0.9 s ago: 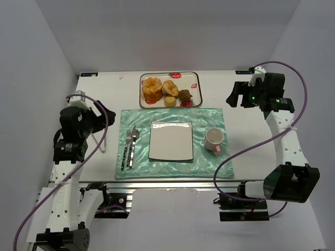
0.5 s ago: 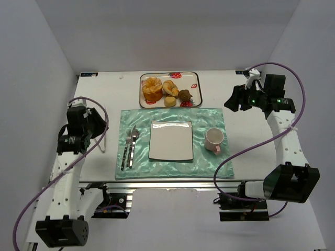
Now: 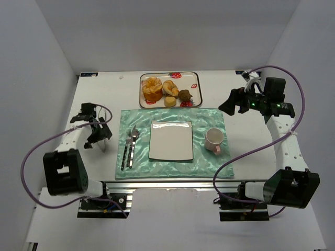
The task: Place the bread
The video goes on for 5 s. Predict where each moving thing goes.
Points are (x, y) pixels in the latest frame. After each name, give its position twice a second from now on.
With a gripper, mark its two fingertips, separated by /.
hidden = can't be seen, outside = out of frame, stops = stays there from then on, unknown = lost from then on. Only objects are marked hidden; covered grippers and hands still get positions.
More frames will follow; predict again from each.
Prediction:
metal tongs: (98, 129) (98, 129) (99, 128) (100, 128) (103, 112) (114, 101) (145, 95) (158, 95) (162, 98) stops
robot's left gripper: (92, 146)/(107, 139) (92, 145)/(107, 139) (92, 135)/(106, 131) (98, 132)/(104, 130) (99, 116)/(107, 113) (111, 106)/(121, 103) (142, 96)/(151, 94) (158, 103)/(166, 101) (158, 106)/(166, 103) (159, 104)/(167, 100) (159, 103)/(167, 99)
robot's right gripper: (219, 107)/(230, 102) (219, 104)/(230, 101) (224, 100)/(235, 97) (225, 99)/(236, 97) (224, 100)/(234, 98) (223, 100)/(232, 99) (223, 101)/(232, 100) stops

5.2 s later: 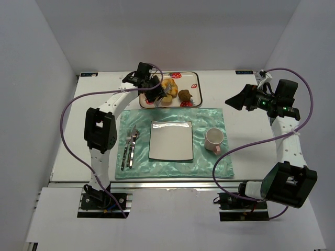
metal tongs: (163, 95) (161, 91) (153, 112) (149, 132) (149, 145) (145, 136) (129, 124) (101, 120) (99, 129) stops
golden croissant: (170, 87) (171, 85) (170, 99) (171, 119) (172, 139) (170, 140) stops
robot's left gripper: (159, 100)/(166, 96) (162, 95)/(165, 93) (155, 94)/(159, 92) (149, 143)/(151, 142) (147, 153)/(154, 150) (138, 137)/(147, 135) (130, 127)/(138, 124) (97, 132)/(106, 128) (93, 136)/(103, 133) (89, 136)/(104, 131) (92, 117)/(108, 111)

